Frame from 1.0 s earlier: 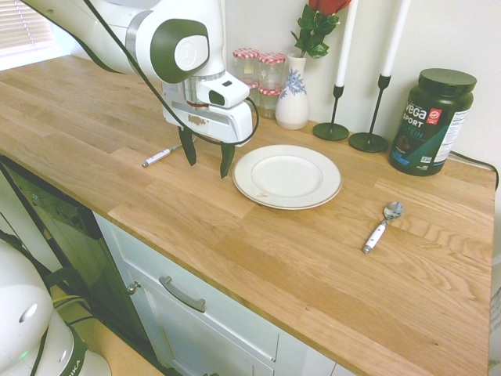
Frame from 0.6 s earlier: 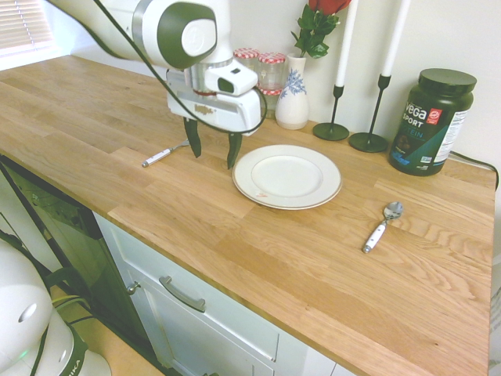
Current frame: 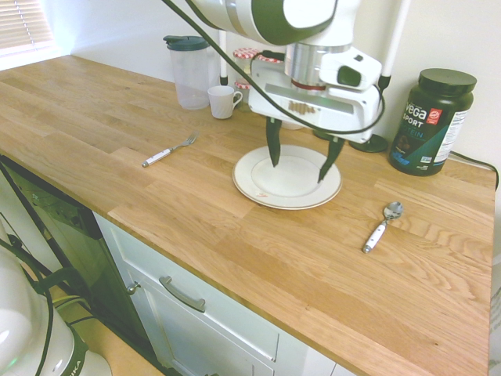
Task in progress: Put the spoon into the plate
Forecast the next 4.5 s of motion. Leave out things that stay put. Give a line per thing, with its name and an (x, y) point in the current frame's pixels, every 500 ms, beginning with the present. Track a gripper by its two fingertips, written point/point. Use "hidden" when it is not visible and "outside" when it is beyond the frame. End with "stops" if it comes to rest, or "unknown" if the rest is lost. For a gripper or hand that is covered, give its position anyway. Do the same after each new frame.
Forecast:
white-handled spoon: (383, 226) (383, 226) (383, 226) (383, 226) (380, 225) (374, 223) (369, 218) (354, 173) (327, 162) (294, 168)
gripper: (317, 174)/(277, 159) (366, 213)/(324, 197) (393, 232)/(352, 212) (392, 245)/(353, 224) (379, 236)/(352, 221) (367, 235)/(356, 229) (362, 233)/(360, 232) (362, 186)/(360, 185) (285, 171)/(284, 170) (278, 176)/(276, 176)

